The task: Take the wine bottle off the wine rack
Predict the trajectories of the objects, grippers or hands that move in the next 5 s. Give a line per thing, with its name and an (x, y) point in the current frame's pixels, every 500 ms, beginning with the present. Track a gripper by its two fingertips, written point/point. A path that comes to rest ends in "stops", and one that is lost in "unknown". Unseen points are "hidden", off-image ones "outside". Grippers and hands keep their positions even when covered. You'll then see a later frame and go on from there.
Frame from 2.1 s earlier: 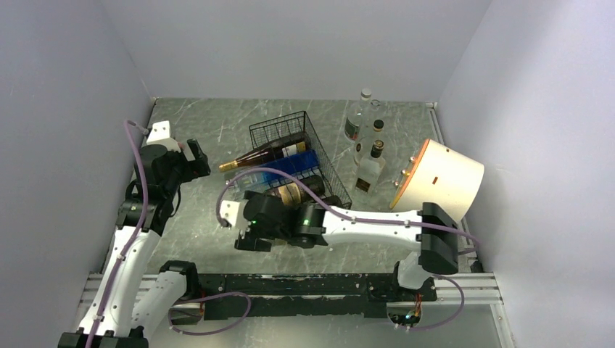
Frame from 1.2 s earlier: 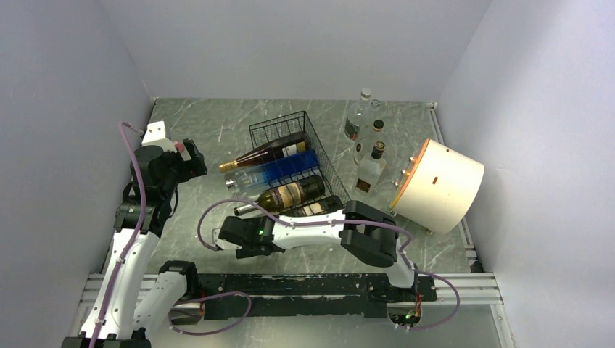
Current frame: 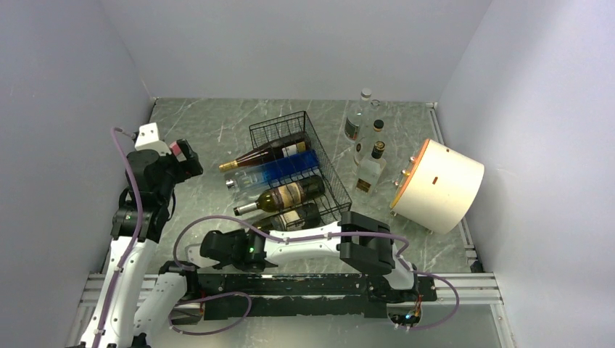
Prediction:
green wine bottle with white label: (279, 223) (262, 228) (239, 231) (247, 224) (257, 217) (257, 217) (257, 217) (257, 217) (257, 217) (249, 219) (223, 212)
robot's left gripper: (164, 162)/(195, 154) (149, 165)/(180, 153) (148, 166)/(179, 153) (152, 165)/(183, 153) (184, 166)/(211, 160) (197, 169)/(221, 165) (230, 165)/(254, 177) (243, 179)/(269, 195) (244, 194)/(265, 205) (248, 200)/(256, 204) (219, 198)/(229, 199)
robot's right gripper: (234, 245)/(232, 236) (213, 250)/(211, 240) (197, 243)/(198, 232) (226, 197)/(233, 189) (240, 191)/(248, 184) (237, 201)/(262, 177) (291, 172)/(320, 152) (301, 169)/(331, 152) (303, 171)/(333, 153) stops

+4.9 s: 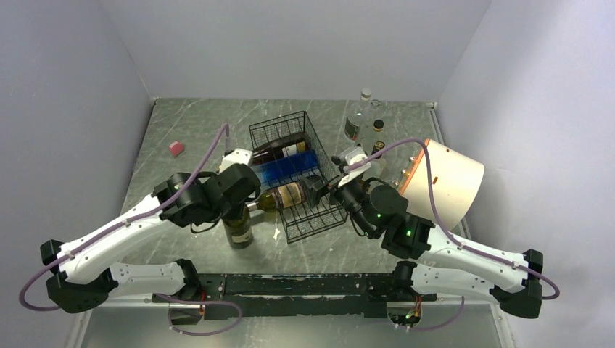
green wine bottle with white label: (236, 222) (190, 176) (175, 134) (184, 122) (197, 123) stops
robot's left gripper: (231, 203)/(240, 205) (177, 162)/(187, 161) (163, 109)/(172, 106) (178, 112)/(186, 110) (183, 111)/(191, 109) (182, 109)/(190, 108) (178, 110)/(196, 107) (176, 109)/(199, 105) (174, 100)/(201, 96) (180, 100)/(207, 97) (181, 100)/(208, 97)
robot's right gripper: (301, 175)/(331, 157) (296, 180)/(324, 162) (281, 182)/(308, 161) (281, 183)/(308, 163) (277, 186)/(303, 166) (276, 187)/(303, 167) (275, 190)/(301, 170) (270, 195)/(294, 175) (253, 199)/(276, 177) (236, 229)/(247, 201) (249, 219)/(251, 194)

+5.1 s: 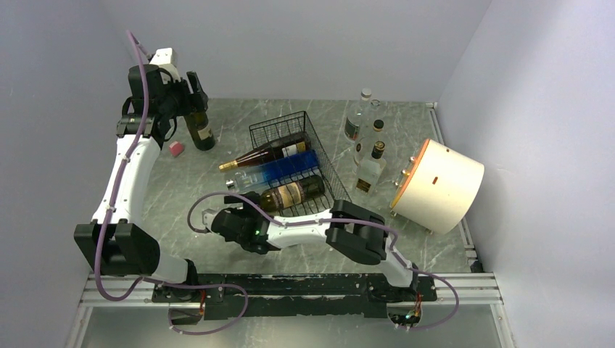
green wine bottle with tan label: (283, 196) (283, 196) (278, 199) (263, 205) (246, 209) (237, 208) (244, 200) (244, 200) (244, 200) (244, 200) (233, 199)
robot's left gripper: (181, 100)/(208, 97) (184, 100)/(211, 98) (186, 102)/(212, 99) (183, 102)/(209, 98) (147, 99)/(178, 91) (144, 101)/(173, 92) (155, 100)/(184, 93) (172, 105)/(205, 103) (213, 148)/(239, 153) (230, 169)/(256, 178) (233, 172)/(243, 174)
robot's right gripper: (251, 217)/(251, 193) (249, 208)/(247, 193) (245, 209)/(243, 202) (226, 217)/(226, 209) (214, 212)/(216, 203) (212, 206)/(218, 198) (232, 181)/(241, 174) (226, 186)/(250, 169) (269, 179)/(297, 159) (293, 176)/(322, 161) (289, 180)/(318, 164)

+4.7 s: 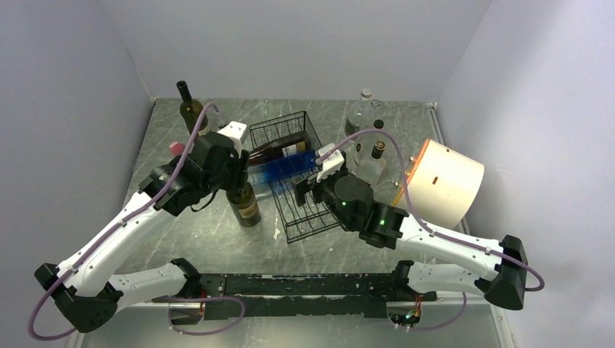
green wine bottle with tan label: (243, 200) (224, 198) (177, 161) (181, 138) (187, 137) stops
robot's left gripper: (232, 172)/(248, 176) (222, 170)/(232, 172) (165, 136)/(175, 134) (164, 115)/(173, 113) (170, 114)/(179, 112) (169, 115)/(188, 111) (159, 109)/(188, 103) (155, 100)/(185, 94) (158, 101)/(187, 96) stops
robot's right gripper: (291, 179)/(320, 163) (289, 181)/(317, 165) (283, 185)/(310, 169) (285, 186)/(313, 170) (282, 188)/(309, 172) (279, 189)/(306, 173) (268, 188)/(294, 172) (241, 193)/(259, 169) (243, 196)/(245, 170) (251, 190)/(249, 165) (254, 188)/(251, 166)

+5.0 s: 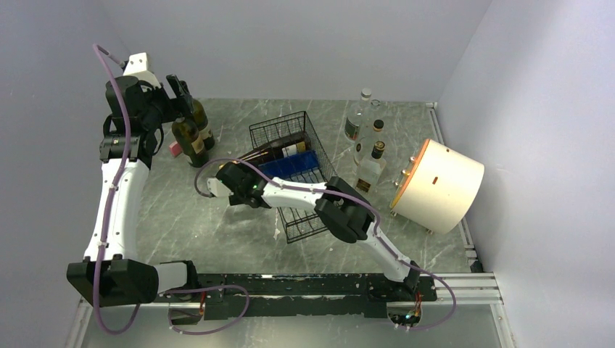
blue square glass bottle: (275, 170) (265, 175) (249, 183) (240, 187) (238, 190) (242, 189) (253, 182) (256, 176) stops
robot's left gripper: (162, 102)/(191, 97) (163, 103)/(191, 97) (163, 103)/(191, 98) (163, 103)/(190, 98) (163, 103)/(190, 98) (170, 104)/(198, 99) (183, 137)/(212, 139) (219, 165)/(240, 180) (244, 159)/(260, 176) (253, 155)/(265, 169) (250, 155)/(262, 169)
robot's right gripper: (253, 187)/(251, 166) (243, 195)/(239, 173) (227, 206)/(226, 182) (219, 204)/(225, 180) (218, 196)/(228, 177) (231, 183)/(246, 168) (245, 165)/(261, 155) (247, 156)/(264, 148) (247, 155)/(263, 147) (247, 156)/(263, 148) (241, 145)/(267, 134)

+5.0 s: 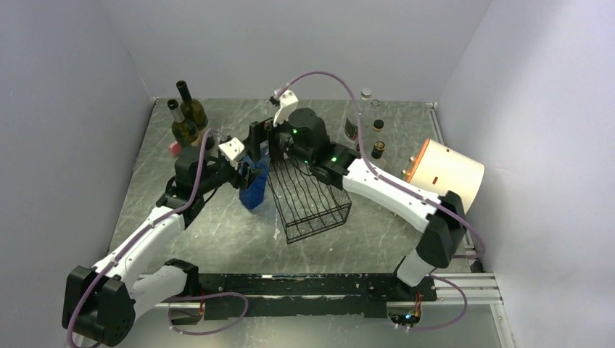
blue square glass bottle: (255, 174) (233, 167) (193, 167) (173, 161) (174, 155) (179, 160) stops
robot's left gripper: (249, 155)/(261, 169) (224, 151)/(240, 160) (172, 156)/(193, 153) (150, 149)/(170, 143) (156, 145)/(176, 141) (147, 137)/(178, 132) (147, 123)/(180, 121) (142, 102)/(180, 104) (169, 89)/(207, 104) (139, 101)/(180, 103) (132, 106)/(173, 104)
robot's right gripper: (242, 144)/(267, 132) (286, 122)/(315, 112) (291, 136)/(320, 127) (293, 142)/(322, 132) (292, 145)/(320, 135) (291, 147)/(319, 137) (287, 153)/(314, 143) (286, 166)/(313, 155) (268, 182)/(292, 168) (241, 206)/(247, 178) (242, 178)/(238, 155)

